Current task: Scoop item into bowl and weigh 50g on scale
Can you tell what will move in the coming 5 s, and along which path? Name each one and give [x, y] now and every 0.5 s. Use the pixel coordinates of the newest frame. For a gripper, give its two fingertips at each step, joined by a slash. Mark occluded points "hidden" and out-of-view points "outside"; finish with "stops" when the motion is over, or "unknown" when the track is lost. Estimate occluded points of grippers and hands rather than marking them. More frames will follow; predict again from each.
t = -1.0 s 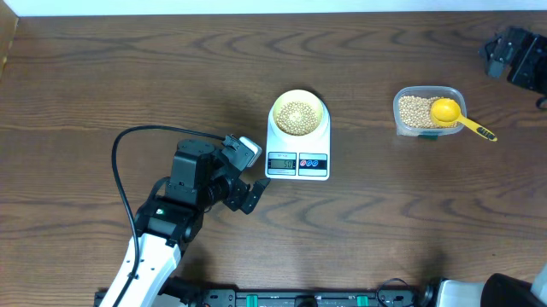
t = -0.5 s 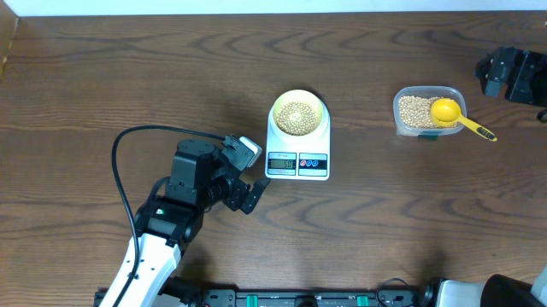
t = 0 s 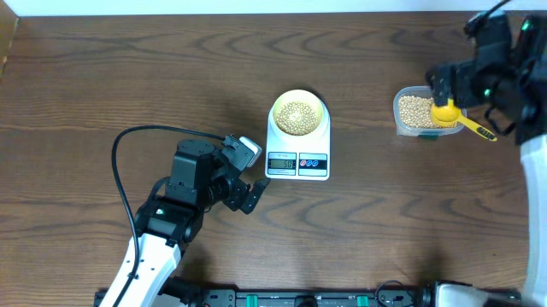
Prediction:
robot's left gripper: [235, 154]/[268, 181] [235, 154]/[268, 181] [235, 154]/[268, 181] [236, 154]/[268, 181] [235, 154]/[268, 181] [235, 154]/[268, 181] [236, 154]/[268, 181] [235, 154]/[268, 181] [215, 137]/[255, 162] [160, 151]/[209, 157] [140, 169]/[189, 166]
robot's right gripper: [428, 76]/[480, 63] [428, 120]/[487, 106] [407, 166]/[460, 155] [401, 175]/[451, 165] stops

